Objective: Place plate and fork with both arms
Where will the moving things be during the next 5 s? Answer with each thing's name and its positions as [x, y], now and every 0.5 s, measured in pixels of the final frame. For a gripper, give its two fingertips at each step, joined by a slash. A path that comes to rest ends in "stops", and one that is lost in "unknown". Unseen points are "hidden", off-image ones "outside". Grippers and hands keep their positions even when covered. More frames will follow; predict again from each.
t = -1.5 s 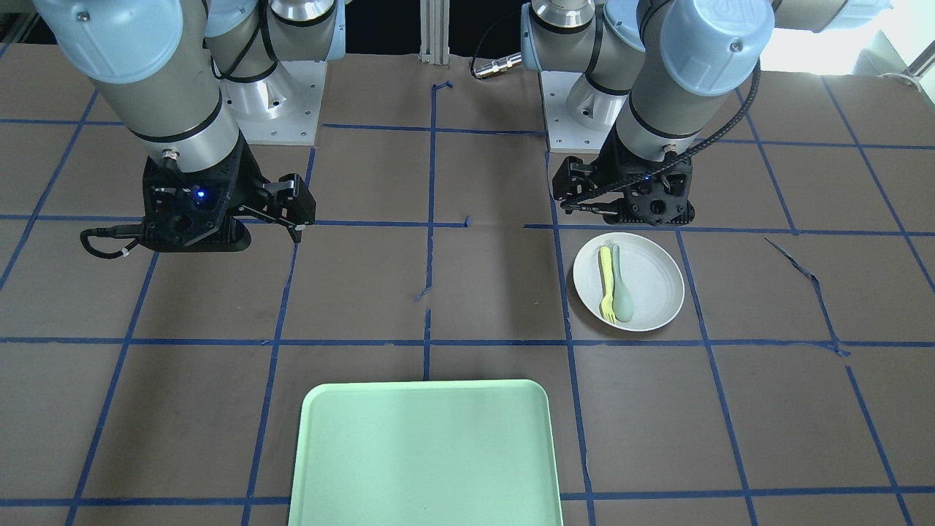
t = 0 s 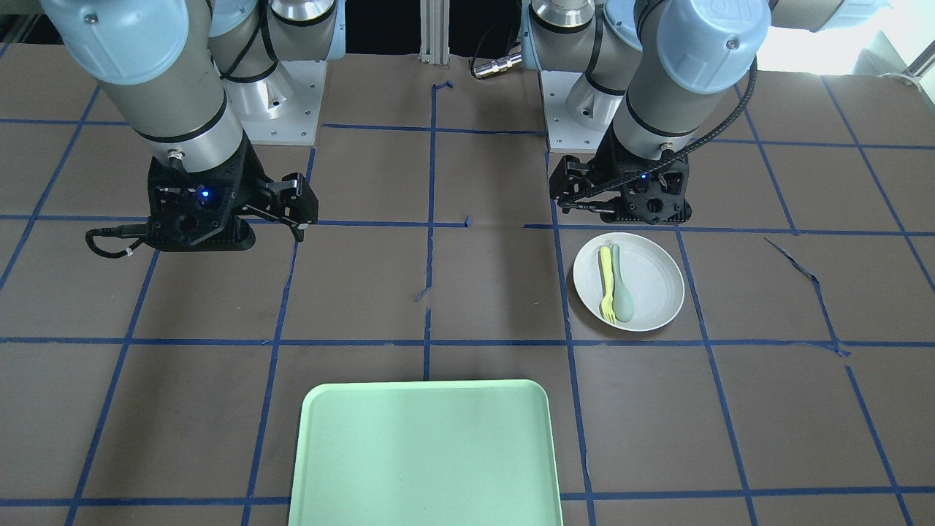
white round plate: [628, 282] [628, 282] [628, 282] [628, 281] [628, 279] [627, 276] [617, 286] [581, 330] [545, 373] [507, 406] [467, 429]
yellow plastic fork: [606, 285] [606, 285] [606, 285] [606, 284] [605, 279] [604, 275] [593, 284] [556, 331] [519, 378] [482, 412] [444, 435]
pale green spoon: [621, 286] [621, 286] [621, 286] [621, 286] [620, 283] [619, 280] [608, 289] [573, 329] [538, 370] [501, 402] [464, 425]
robot's left gripper: [630, 208]/[567, 208] [631, 208]/[568, 207] [671, 240]/[610, 231] [733, 271]/[684, 256] [704, 280]/[671, 266] [678, 279]/[658, 269] [676, 281]/[674, 280] [691, 285]/[688, 285] [632, 329]/[630, 329] [534, 403]/[531, 403] [491, 433]/[488, 434]

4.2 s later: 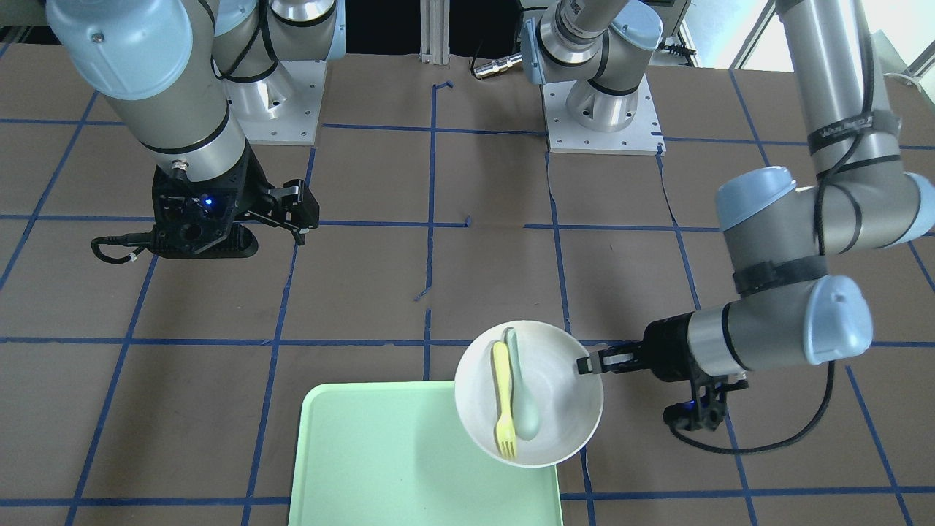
white round plate: [529, 393] [489, 417] [449, 440] [419, 457] stops
yellow plastic fork: [503, 399] [465, 422] [427, 446] [399, 463] [399, 463] [399, 463] [398, 463] [396, 463] [394, 464] [386, 468] [378, 473]
pale green spoon: [522, 389] [484, 412] [447, 436] [419, 453] stops
robot's left gripper: [583, 366]/[580, 366] [511, 423]/[509, 423] [481, 435]/[478, 435] [492, 435]/[463, 437] [602, 404]/[547, 406] [674, 344]/[615, 345] [676, 328]/[618, 328] [681, 327]/[623, 326] [692, 326]/[636, 324] stops
robot's right gripper: [300, 240]/[228, 242] [301, 240]/[228, 242] [302, 241]/[230, 242] [303, 268]/[231, 269] [318, 367]/[258, 370] [372, 432]/[345, 433] [395, 448]/[373, 449] [404, 446]/[381, 447] [407, 444]/[384, 446] [400, 445]/[392, 445] [392, 445]/[386, 445]

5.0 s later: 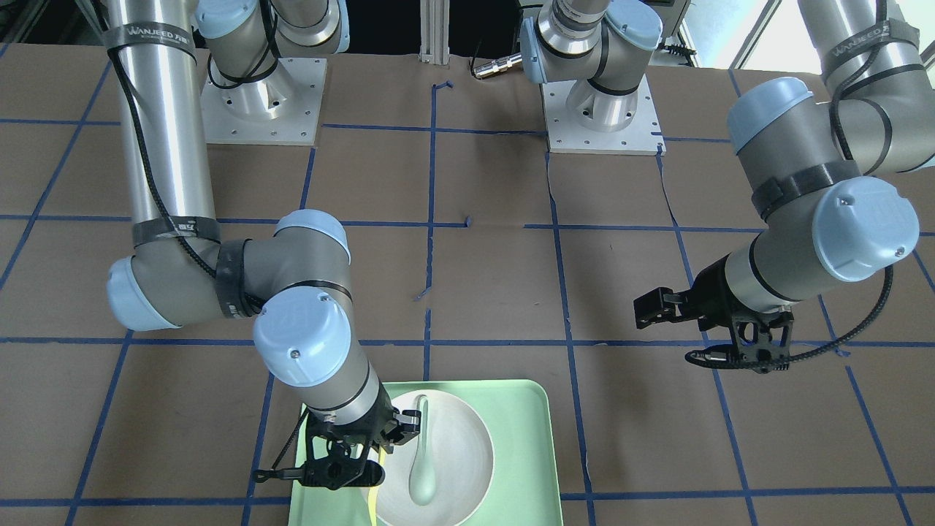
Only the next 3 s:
yellow plastic fork: [377, 473] [337, 472] [338, 472] [344, 473] stops
robot's left gripper: [696, 323]/[640, 322] [696, 321]/[639, 319] [696, 319]/[639, 318] [696, 319]/[638, 318] [699, 320]/[641, 318] [701, 295]/[640, 297] [687, 248]/[621, 251]
robot's right gripper: [388, 447]/[381, 447] [341, 458]/[335, 458] [351, 455]/[345, 455] [345, 455]/[330, 457] [334, 432]/[275, 437] [291, 335]/[217, 337] [292, 256]/[215, 253]

